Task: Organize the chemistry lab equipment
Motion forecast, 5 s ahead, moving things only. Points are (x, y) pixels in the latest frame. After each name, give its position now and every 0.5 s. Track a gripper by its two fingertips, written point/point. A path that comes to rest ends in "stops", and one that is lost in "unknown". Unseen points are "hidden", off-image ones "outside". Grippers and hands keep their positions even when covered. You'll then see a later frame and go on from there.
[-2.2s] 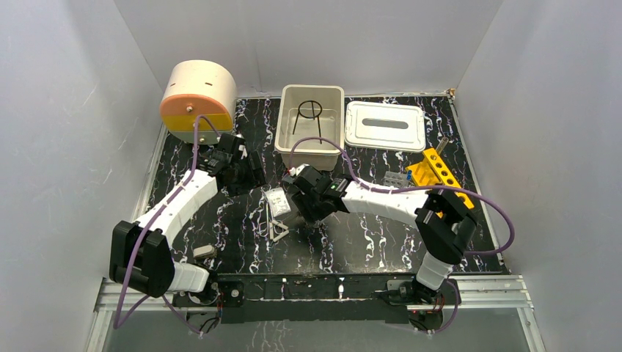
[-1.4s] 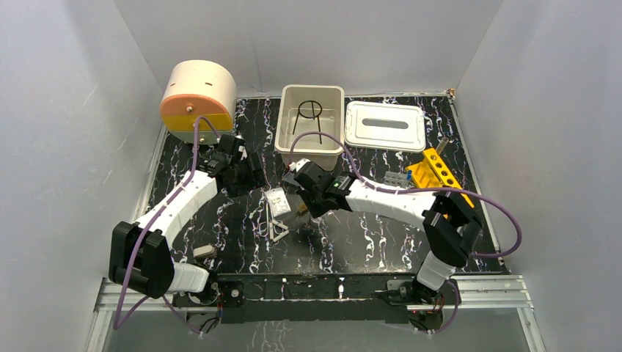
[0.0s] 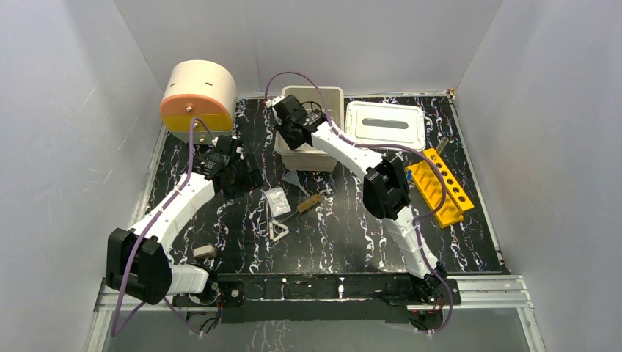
metal crucible tongs: (264, 208) (264, 208) (264, 208) (264, 208) (264, 208) (264, 208) (264, 208) (264, 208) (258, 205) (257, 191) (255, 182)
robot's left gripper: (243, 194)/(263, 186) (242, 193)/(262, 186) (241, 193)/(262, 185) (241, 193)/(262, 185) (246, 187)/(262, 181) (255, 170)/(266, 167) (259, 169)/(265, 168) (261, 173)/(263, 173) (253, 168)/(255, 168) (246, 151)/(248, 151) (236, 148)/(238, 147)
robot's right gripper: (293, 143)/(293, 143) (298, 144)/(298, 144) (292, 143)/(298, 141) (289, 132)/(297, 129) (297, 125)/(308, 122) (303, 133)/(314, 130) (305, 133)/(316, 130) (305, 136)/(316, 134) (307, 137)/(318, 136) (304, 155)/(315, 153) (288, 166)/(301, 160)

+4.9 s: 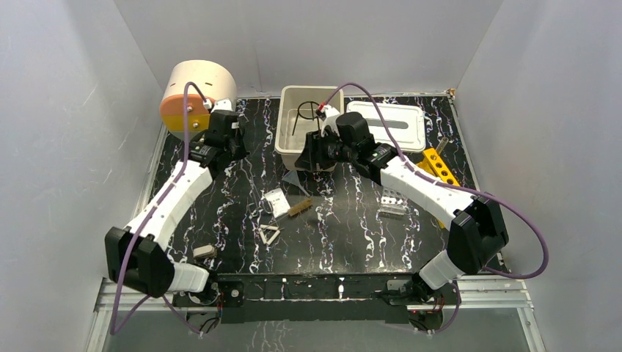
metal crucible tongs: (255, 183) (256, 176) (261, 175) (266, 175) (294, 135) (328, 109) (329, 124) (330, 127) (328, 129) stops
robot's left gripper: (239, 149)/(241, 148) (236, 143)/(238, 142) (243, 136)/(245, 135) (241, 136)/(250, 132) (225, 129)/(255, 117) (229, 135)/(258, 123) (230, 148)/(259, 138) (231, 150)/(260, 140) stops
robot's right gripper: (295, 163)/(306, 159) (267, 180)/(281, 169) (258, 173)/(267, 166) (258, 172)/(258, 172) (287, 142)/(287, 142) (327, 102)/(327, 102) (329, 113)/(329, 113) (330, 123)/(330, 123) (330, 125)/(330, 125) (326, 123)/(331, 123) (326, 114)/(332, 114)

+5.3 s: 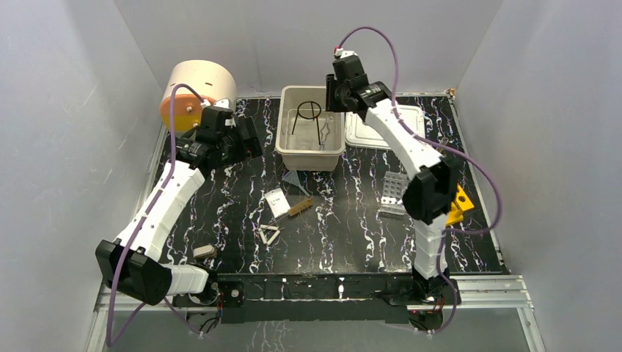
brown test tube brush: (294, 212) (294, 212) (294, 212) (294, 212) (292, 208) (304, 189) (312, 162) (311, 135) (316, 121) (323, 112) (328, 112)
robot's left gripper: (233, 158)/(262, 149) (252, 188)/(267, 184) (271, 213)/(287, 214) (272, 221)/(284, 223) (277, 221)/(281, 223) (288, 223)/(289, 223) (309, 191)/(310, 192) (316, 162)/(317, 162) (312, 154)/(313, 155) (289, 146)/(310, 144) (271, 150)/(294, 146)
robot's right gripper: (326, 106)/(335, 106) (300, 170)/(314, 165) (310, 165)/(325, 165) (313, 167)/(328, 167) (315, 165)/(330, 165) (320, 164)/(335, 165) (320, 143)/(340, 141) (310, 141)/(321, 141) (305, 142)/(309, 143) (315, 125)/(315, 125) (328, 113)/(328, 113)

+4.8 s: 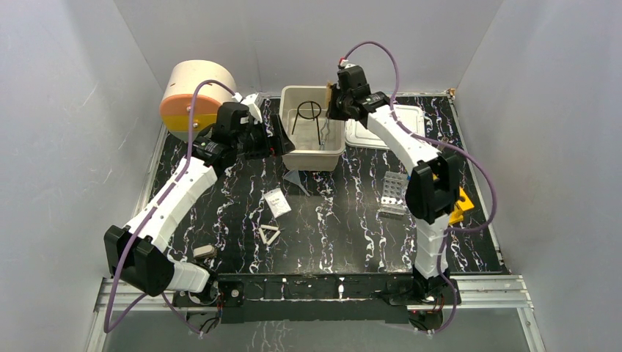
brown test tube brush: (328, 108) (328, 118) (329, 127) (329, 130) hidden hidden (329, 130) (329, 130) (329, 130) (329, 130) hidden
clear plastic funnel: (294, 181) (294, 181) (294, 181) (294, 181) (294, 181) hidden hidden hidden hidden hidden (296, 116)
robot's left gripper: (270, 151)/(294, 146) (265, 154)/(290, 149) (262, 156)/(288, 151) (261, 164)/(286, 159) (251, 192)/(272, 184) (239, 203)/(258, 194) (238, 203)/(257, 194) (238, 203)/(256, 194) (235, 204)/(254, 195) (227, 200)/(246, 189) (231, 198)/(250, 188)
robot's right gripper: (328, 115)/(328, 115) (327, 124)/(327, 124) (325, 125)/(330, 125) (318, 123)/(328, 123) (294, 167)/(306, 160) (295, 195)/(310, 184) (295, 187)/(302, 182) (294, 190)/(301, 185) (291, 188)/(291, 188) (286, 176)/(286, 176) (306, 115)/(306, 115)

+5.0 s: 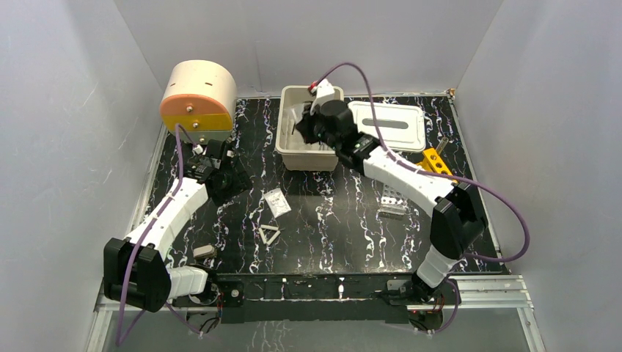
clear plastic funnel: (295, 116) (296, 121) (296, 130) (295, 131) (295, 131) hidden (295, 131) stops
robot's left gripper: (230, 198)/(249, 188) (233, 200)/(252, 190) (234, 199)/(253, 189) (240, 198)/(259, 188) (245, 202)/(264, 192) (246, 206)/(261, 196) (240, 209)/(256, 198) (238, 209)/(254, 196) (236, 210)/(252, 198) (226, 212)/(242, 198) (223, 214)/(239, 200)
robot's right gripper: (299, 126)/(299, 126) (303, 135)/(303, 135) (298, 139)/(298, 139) (295, 141)/(303, 141) (298, 133)/(310, 132) (280, 191)/(293, 185) (277, 201)/(291, 194) (276, 201)/(290, 194) (271, 205)/(286, 195) (265, 206)/(280, 195) (262, 203)/(276, 193)

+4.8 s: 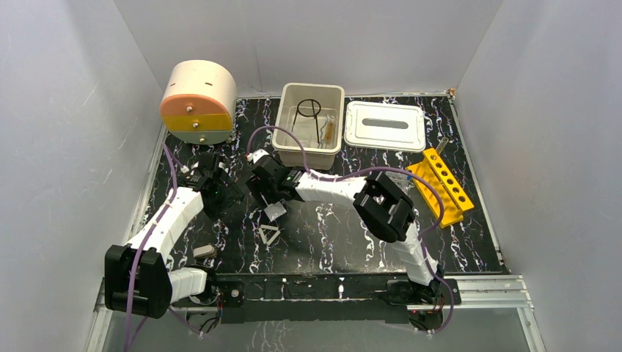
small white packet: (273, 206) (275, 201) (270, 189) (285, 147) (325, 122) (317, 121) hidden hidden (310, 119) stops
robot's left gripper: (223, 214)/(239, 200) (223, 214)/(239, 200) (227, 211)/(243, 198) (232, 209)/(248, 195) (235, 209)/(250, 195) (235, 211)/(252, 197) (233, 214)/(253, 199) (218, 203)/(238, 187) (208, 198)/(228, 181) stops
robot's right gripper: (261, 202)/(277, 192) (266, 200)/(274, 195) (267, 192)/(270, 190) (287, 139)/(290, 138) (320, 126)/(323, 126) (312, 129)/(325, 128) (307, 124)/(323, 122) (273, 200)/(284, 187) (271, 234)/(278, 221) (269, 231)/(274, 222) (269, 222)/(269, 222)

